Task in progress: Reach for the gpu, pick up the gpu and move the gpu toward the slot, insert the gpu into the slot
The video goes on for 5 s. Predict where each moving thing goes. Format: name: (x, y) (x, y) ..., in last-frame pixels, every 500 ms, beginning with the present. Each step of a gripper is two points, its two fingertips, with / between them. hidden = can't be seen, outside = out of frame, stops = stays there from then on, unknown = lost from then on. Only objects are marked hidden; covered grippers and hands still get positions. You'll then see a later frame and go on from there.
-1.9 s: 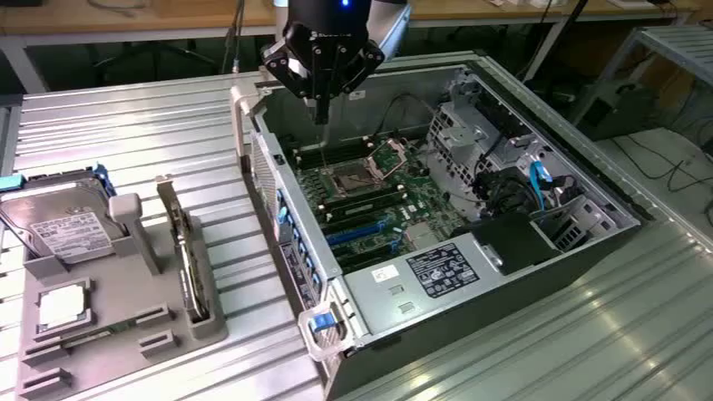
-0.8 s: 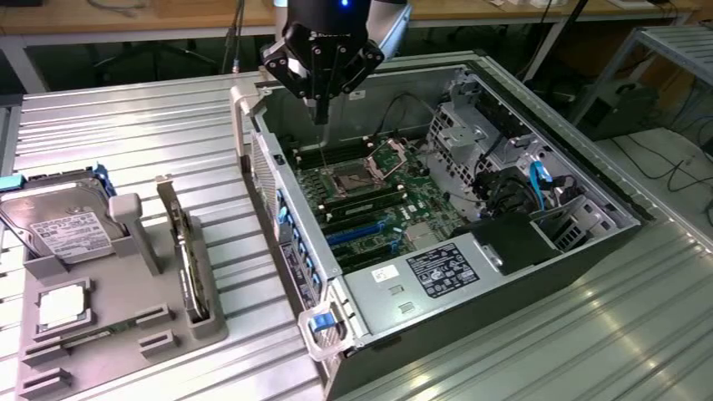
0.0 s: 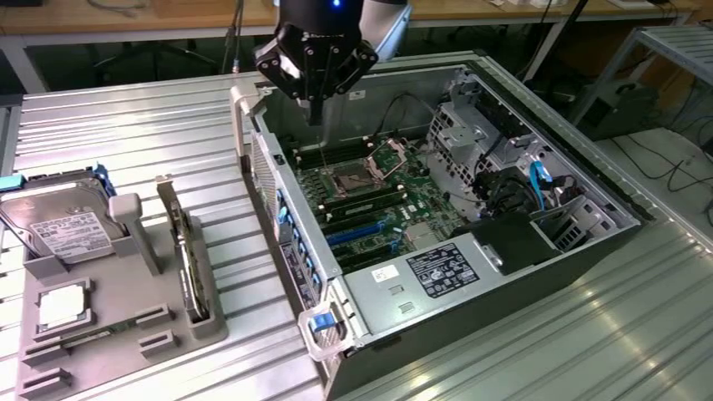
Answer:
gripper: (315, 120)/(314, 120) (311, 120)/(310, 120) (307, 121)/(306, 121) (304, 122)/(303, 122) (301, 122)/(300, 122) (298, 123)/(297, 123) (294, 123)/(294, 123) (291, 124)/(291, 124) (288, 124)/(287, 124) (284, 125)/(284, 125) (280, 126)/(279, 126)

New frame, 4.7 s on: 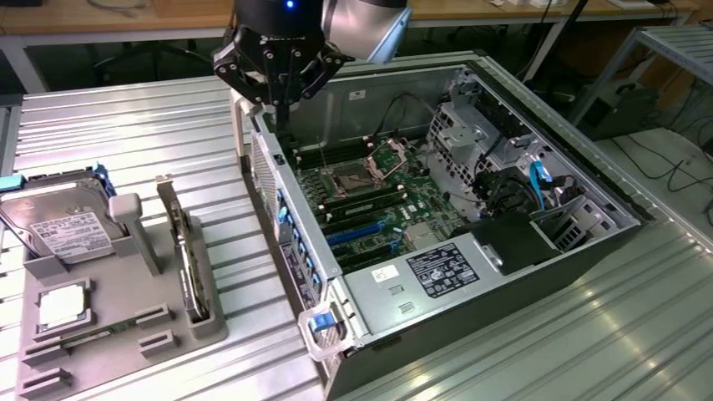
gripper: (282, 125)/(282, 125) (278, 126)/(277, 126) (273, 127)/(273, 127) (268, 128)/(268, 128) (263, 129)/(262, 129) (258, 129)/(257, 129) (253, 130)/(252, 130) (247, 131)/(247, 131) (242, 132)/(242, 132) (237, 133)/(237, 133) (231, 134)/(231, 134)

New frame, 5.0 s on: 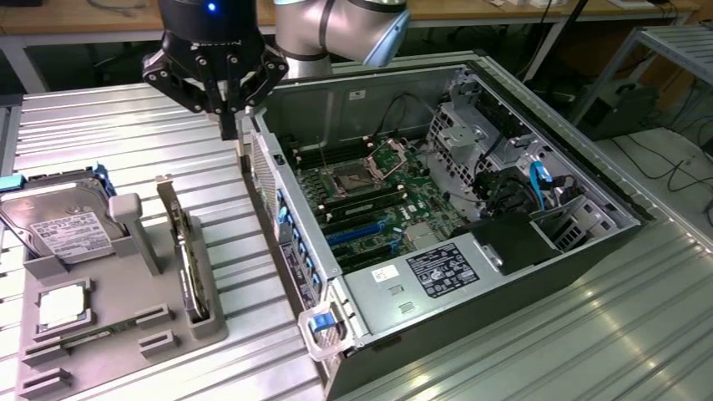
gripper: (231, 134)/(231, 134) (226, 135)/(225, 135) (220, 136)/(219, 136) (213, 137)/(213, 137) (207, 138)/(206, 138) (201, 139)/(200, 139) (194, 140)/(193, 140) (187, 142)/(186, 142) (180, 143)/(179, 143) (174, 144)/(173, 144) (168, 145)/(168, 145)

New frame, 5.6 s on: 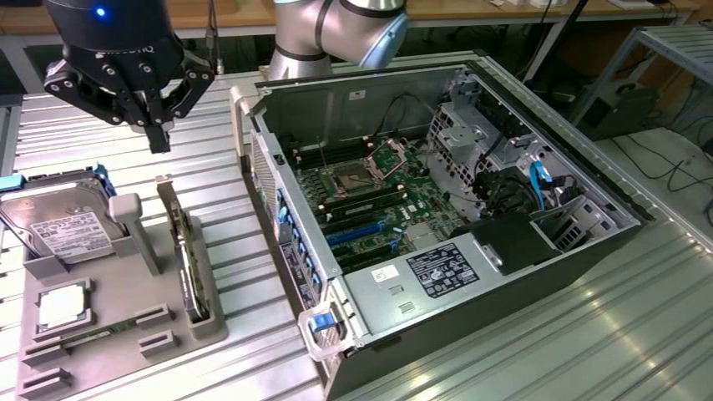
gripper: (162, 146)/(162, 146) (158, 147)/(157, 147) (151, 148)/(151, 149) (144, 150)/(144, 150) (141, 151)/(140, 151) (141, 151)/(140, 151) (141, 151)/(140, 151) (144, 150)/(137, 151) (155, 149)/(125, 153) stops

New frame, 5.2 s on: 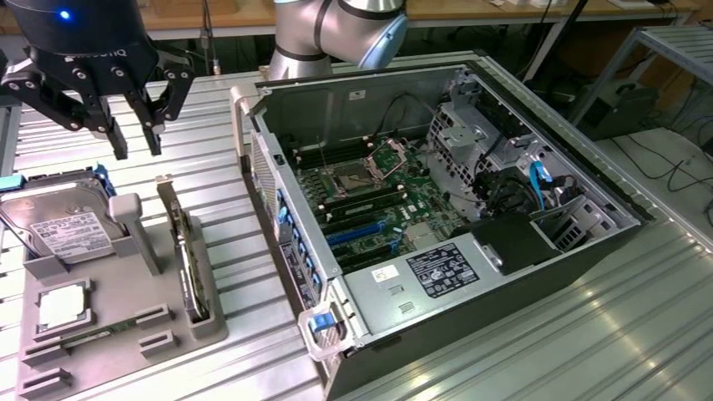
gripper: (155, 149)/(125, 153) (155, 152)/(126, 156) (156, 156)/(126, 160) (157, 160)/(127, 164) (158, 167)/(128, 172) (164, 177)/(125, 183) (171, 179)/(118, 188) (173, 187)/(120, 199) (177, 201)/(125, 214) (186, 206)/(135, 219) (190, 212)/(140, 225)

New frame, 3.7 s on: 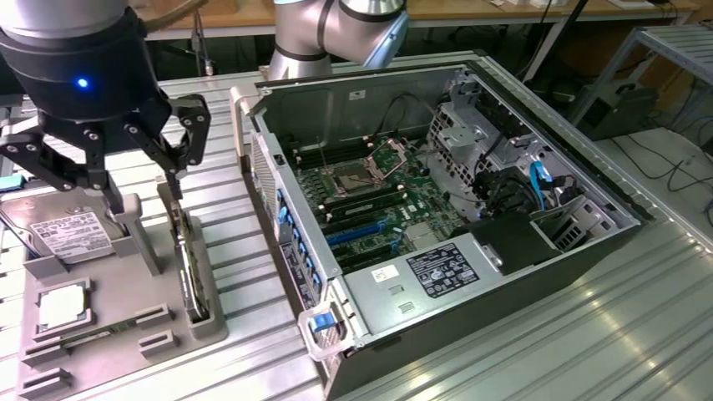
gripper: (174, 192)/(122, 205) (180, 203)/(128, 216) (188, 208)/(138, 221) (191, 216)/(142, 228) (192, 221)/(144, 233) (194, 227)/(147, 239) (196, 231)/(150, 243) (197, 236)/(152, 248) (199, 242)/(155, 254) (201, 246)/(157, 258) (202, 251)/(160, 263)

